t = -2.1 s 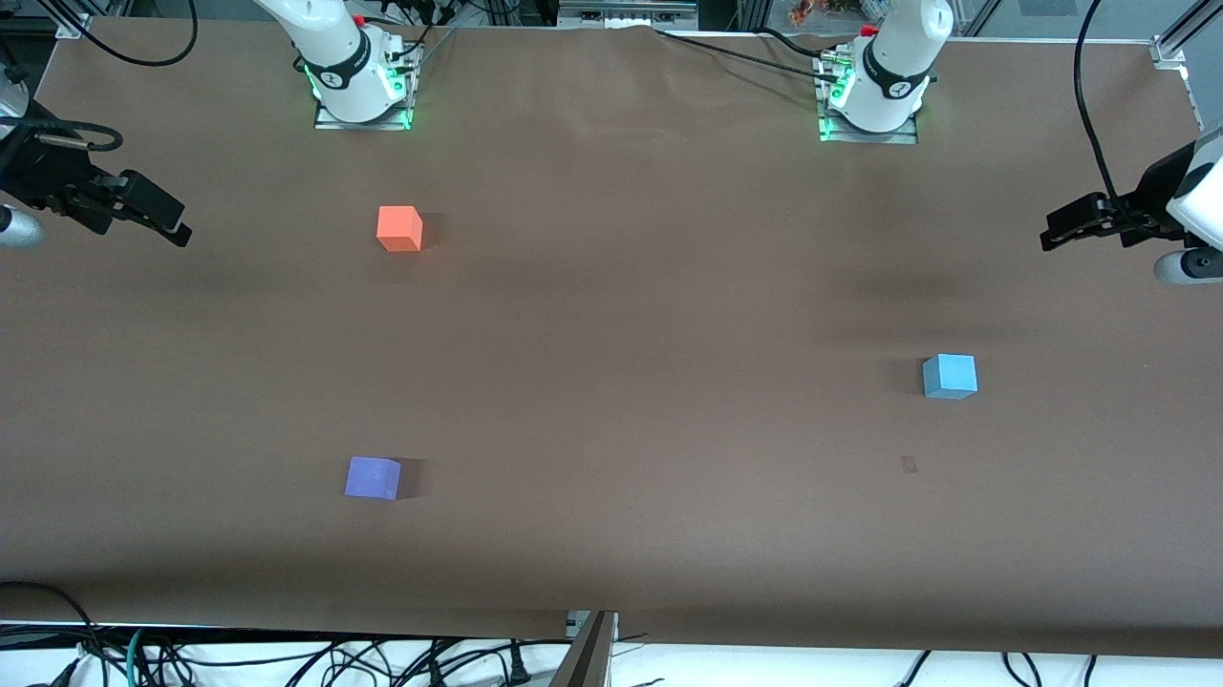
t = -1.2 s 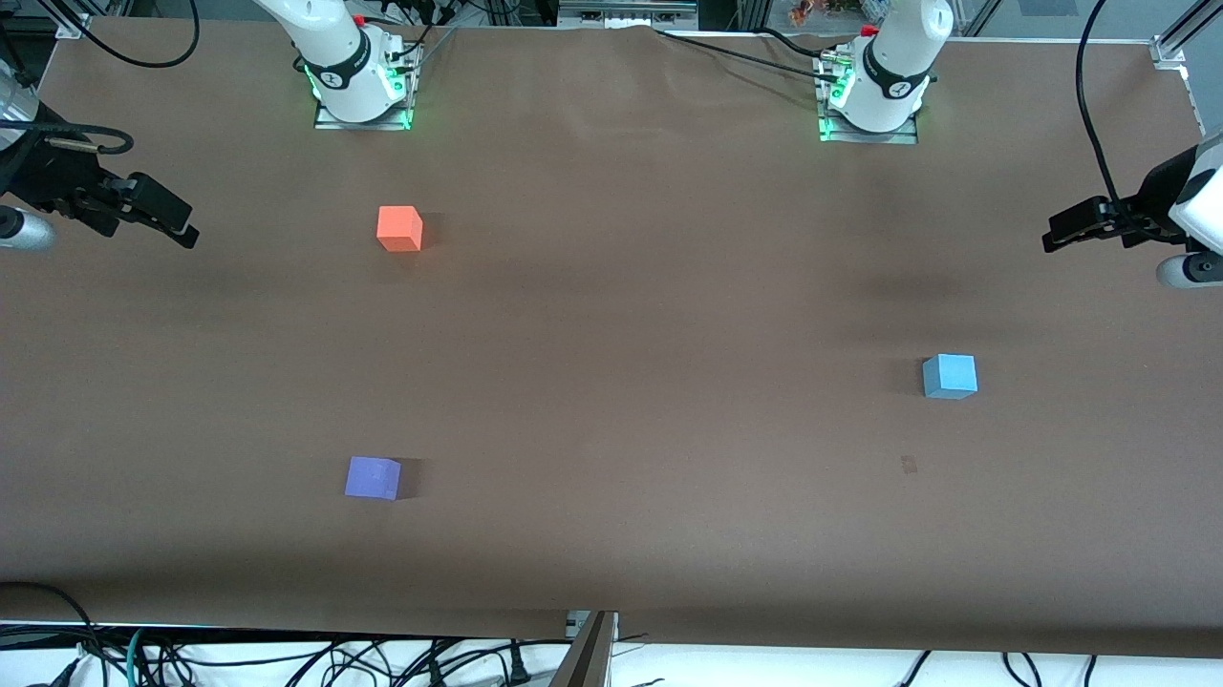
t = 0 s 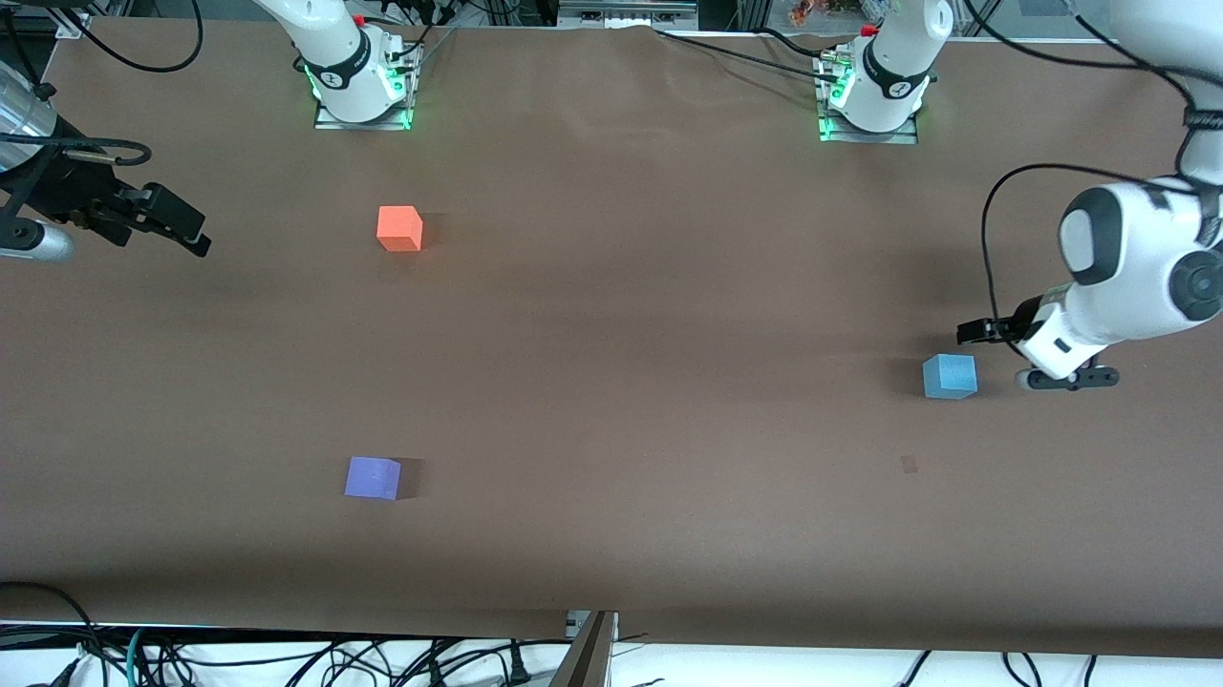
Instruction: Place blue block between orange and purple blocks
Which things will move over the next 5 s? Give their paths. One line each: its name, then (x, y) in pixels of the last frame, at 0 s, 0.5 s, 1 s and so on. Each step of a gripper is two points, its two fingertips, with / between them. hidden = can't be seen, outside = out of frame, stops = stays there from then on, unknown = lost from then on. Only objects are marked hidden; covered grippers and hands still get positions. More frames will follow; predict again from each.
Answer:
light blue block: (950, 376) (950, 376) (944, 376) (912, 385) (878, 394) (713, 361) hidden hidden hidden hidden (623, 328)
robot's left gripper: (962, 338)/(1015, 336) (925, 356)/(974, 356) (917, 360)/(965, 361) (932, 369)/(962, 369) (884, 380)/(915, 379) (696, 342)/(727, 340) (622, 323)/(651, 326) (616, 319)/(645, 319) (615, 320)/(645, 319) (607, 324)/(660, 321) (752, 327)/(815, 318)
robot's right gripper: (130, 240)/(203, 250) (130, 240)/(203, 250) (130, 240)/(203, 250) (130, 240)/(203, 250) (130, 240)/(203, 250) (131, 240)/(204, 250) (131, 240)/(204, 250) (131, 240)/(204, 250) (131, 240)/(204, 250) (134, 242)/(207, 252) (205, 279)/(273, 286)

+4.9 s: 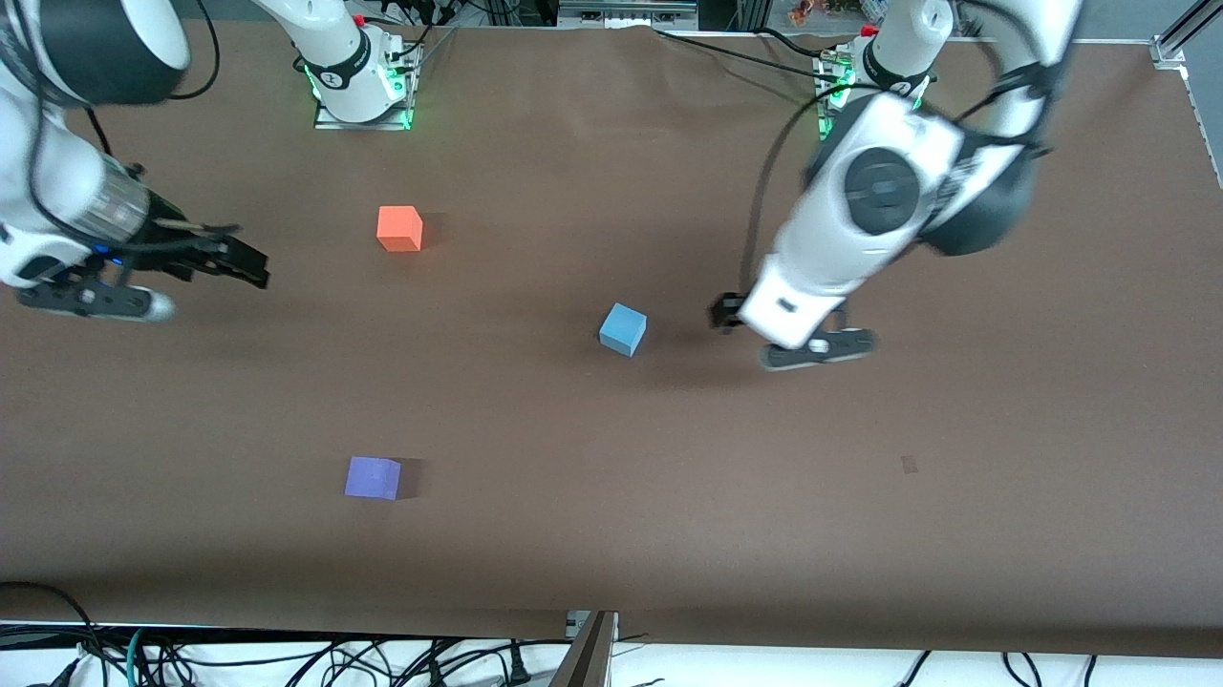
light blue block: (623, 328) (623, 328) (623, 328) (623, 328) (623, 332) (621, 332) (593, 336) (538, 352) (433, 349) (395, 340) (391, 338)
robot's left gripper: (726, 326)/(788, 316) (960, 301)/(1031, 302) (1022, 255)/(1095, 255) (1012, 256)/(1084, 257) (1011, 256)/(1084, 257) (1015, 257)/(1087, 257) (1014, 258)/(1086, 258) (1017, 258)/(1089, 258) (1024, 262)/(1098, 261) (1035, 270)/(1108, 268) (1036, 271)/(1109, 269)
robot's right gripper: (194, 275)/(263, 282) (277, 309)/(341, 312) (456, 310)/(507, 331) (592, 309)/(633, 336) (614, 303)/(653, 328) (600, 307)/(641, 330) (608, 315)/(633, 328) (535, 332)/(565, 342) (406, 341)/(438, 342) (377, 323)/(406, 323) (372, 323)/(400, 325)

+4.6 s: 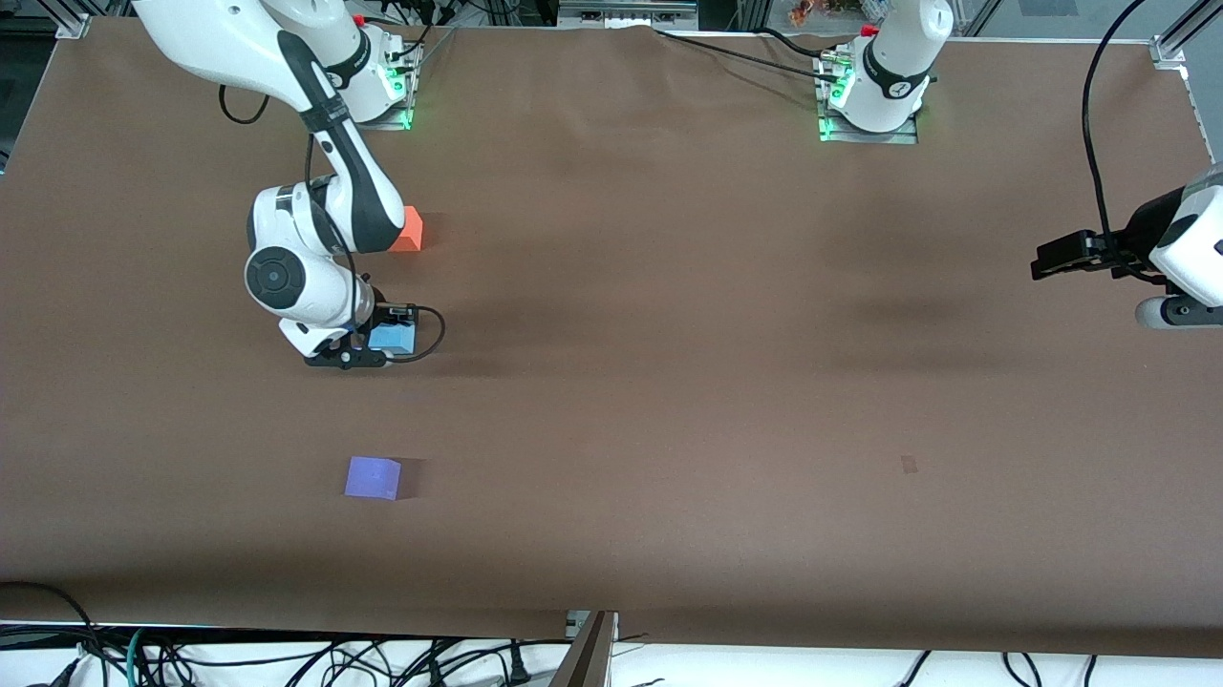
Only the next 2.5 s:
robot's right gripper: (377, 321)/(405, 321) (374, 326)/(401, 327) (364, 327)/(409, 330) (331, 312)/(388, 317) (278, 280)/(339, 286) (191, 230)/(258, 236)

